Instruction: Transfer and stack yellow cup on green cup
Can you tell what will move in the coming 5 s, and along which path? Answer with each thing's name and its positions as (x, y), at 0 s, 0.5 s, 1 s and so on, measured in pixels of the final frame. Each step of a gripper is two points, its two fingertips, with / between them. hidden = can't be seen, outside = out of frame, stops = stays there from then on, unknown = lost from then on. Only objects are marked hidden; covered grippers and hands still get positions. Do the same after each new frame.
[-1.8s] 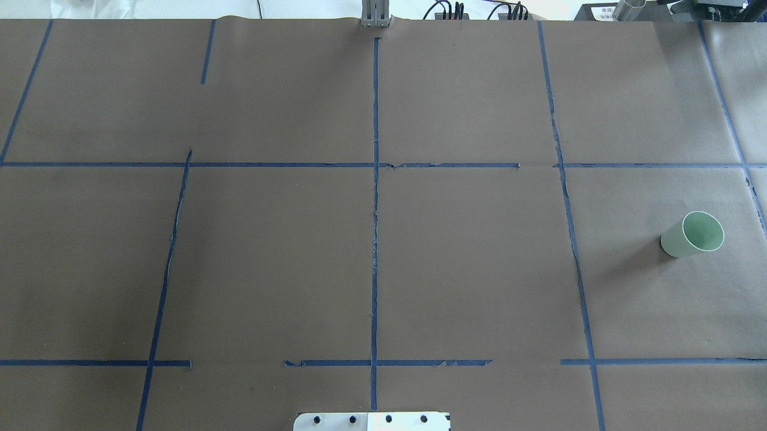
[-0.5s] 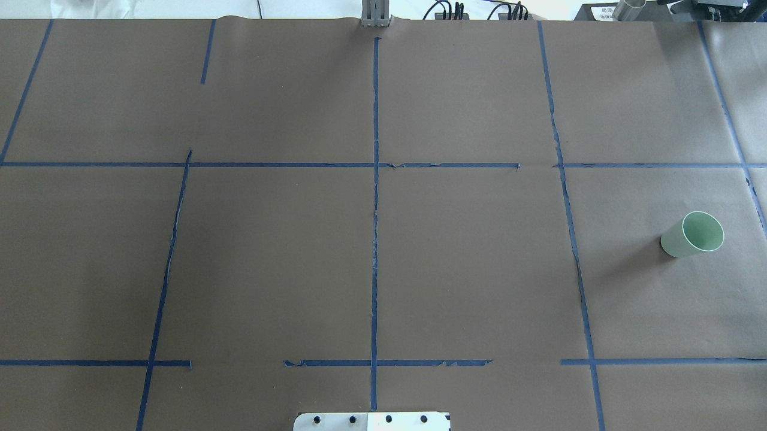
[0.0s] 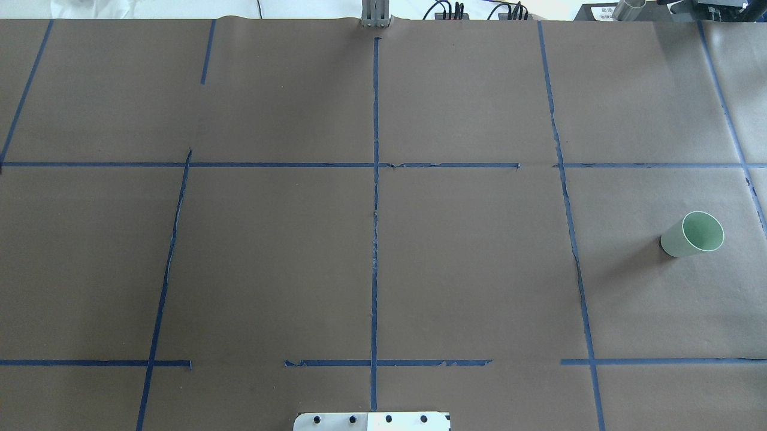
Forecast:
robot's left gripper: outside outside/(11, 225) outside outside outside outside outside outside outside outside outside

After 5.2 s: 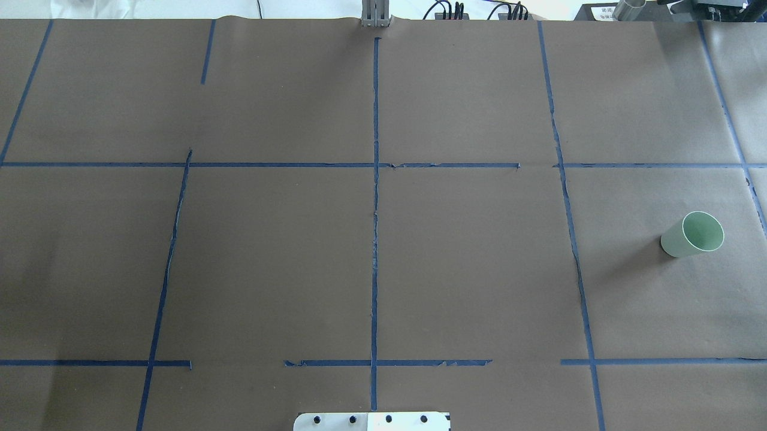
yellow cup: hidden hidden hidden (77, 8) (140, 16) (235, 28) (330, 40) (367, 57) (372, 71) (373, 76) (373, 78)
robot's left gripper: outside outside outside (42, 45)/(80, 42) outside (274, 12)/(312, 13) (336, 38)/(374, 38) (352, 63)/(390, 64) (355, 72)/(393, 74) stops
robot's right gripper: outside outside outside outside outside outside (702, 115)/(749, 115) (598, 76)/(649, 80) (484, 37)/(541, 48) (396, 34)/(455, 43) (377, 61)/(434, 63)

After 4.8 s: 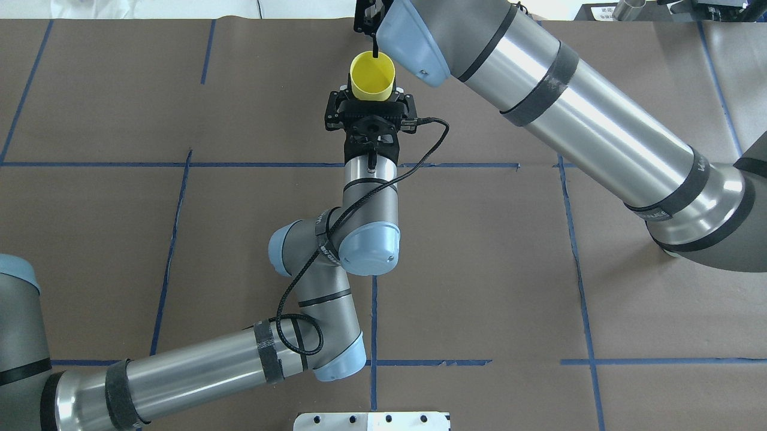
yellow cup: (373, 78) (373, 78) (373, 78) (373, 78) (373, 78) (373, 78) (373, 78) (367, 76) (360, 35) hidden (440, 1)
robot's left gripper: (354, 77)/(391, 79) (355, 77)/(392, 79) (355, 77)/(392, 79) (354, 77)/(392, 79) (354, 77)/(392, 79) (354, 77)/(392, 79) (354, 77)/(392, 79) (350, 78)/(395, 82) (340, 84)/(391, 88) (327, 86)/(377, 95) (298, 50)/(348, 62)
robot's right gripper: (379, 54)/(437, 58) (373, 68)/(427, 68) (377, 71)/(413, 72) (382, 73)/(406, 74) (384, 76)/(406, 76) (385, 77)/(404, 78) (389, 79)/(398, 79) (391, 77)/(393, 77) (382, 30)/(384, 30) outside outside

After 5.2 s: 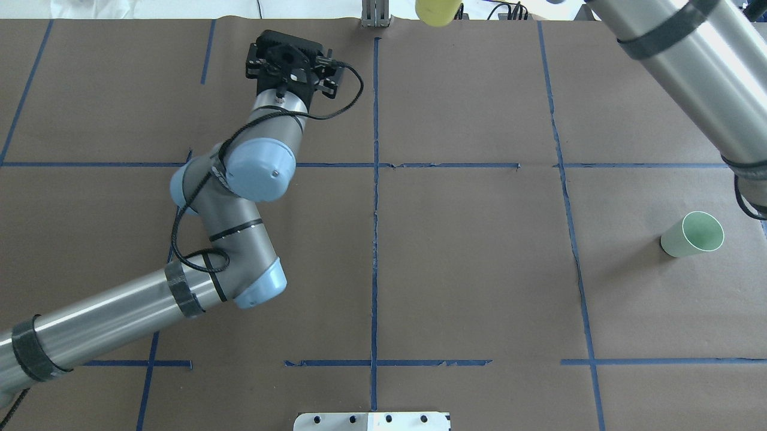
yellow cup: (440, 1) (549, 56) (646, 134) (690, 186) (711, 212) (716, 216) (722, 220) (709, 227) (701, 231) stops
robot's left gripper: (278, 40)/(327, 54) (222, 44)/(267, 59) (169, 78)/(218, 92) (144, 109)/(197, 117) (145, 114)/(199, 118) (146, 114)/(200, 118) (146, 115)/(200, 119) (147, 115)/(201, 119) (144, 127)/(197, 132) (62, 141)/(112, 159) outside
robot's right gripper: outside (574, 51)/(575, 51) (668, 125)/(669, 125) (712, 177)/(713, 177) (733, 203)/(734, 203) (740, 211)/(741, 211) (746, 215)/(747, 214) (747, 214)/(749, 214) (741, 205)/outside outside outside

